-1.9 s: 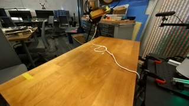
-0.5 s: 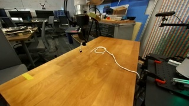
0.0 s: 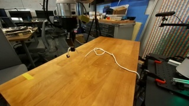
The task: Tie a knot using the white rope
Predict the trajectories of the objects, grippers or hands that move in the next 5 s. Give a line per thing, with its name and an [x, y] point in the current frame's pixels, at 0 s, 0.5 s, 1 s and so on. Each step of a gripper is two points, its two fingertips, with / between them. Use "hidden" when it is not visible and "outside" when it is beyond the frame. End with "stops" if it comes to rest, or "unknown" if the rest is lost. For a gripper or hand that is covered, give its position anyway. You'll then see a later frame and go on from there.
white rope: [102, 57] [95, 61] stops
gripper: [73, 50]/[73, 51] [62, 52]/[60, 55] [72, 51]/[69, 56] [85, 51]/[82, 57] [86, 50]/[82, 55] [102, 49]/[98, 53] [105, 51]/[100, 54] [108, 44]/[104, 46] [115, 44]/[113, 45] [113, 48]/[109, 50] [112, 50]/[108, 52]

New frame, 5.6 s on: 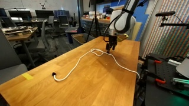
white rope: [94, 61] [94, 61] [94, 61] [94, 61] [94, 59] [94, 53] [96, 41] [98, 31] [100, 33] [103, 35] [105, 38]
gripper: [113, 50]/[108, 53] [111, 48]/[106, 51] [111, 52]/[108, 55] [109, 54]/[108, 55] [105, 52]/[105, 52] [101, 30]/[100, 30] [103, 10]/[102, 10] outside outside outside [111, 9]/[111, 8]

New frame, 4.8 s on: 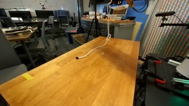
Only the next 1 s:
white rope: [105, 37] [105, 41] [106, 45]
gripper: [110, 5]/[109, 5] [113, 13]/[113, 13] [114, 30]/[114, 30]

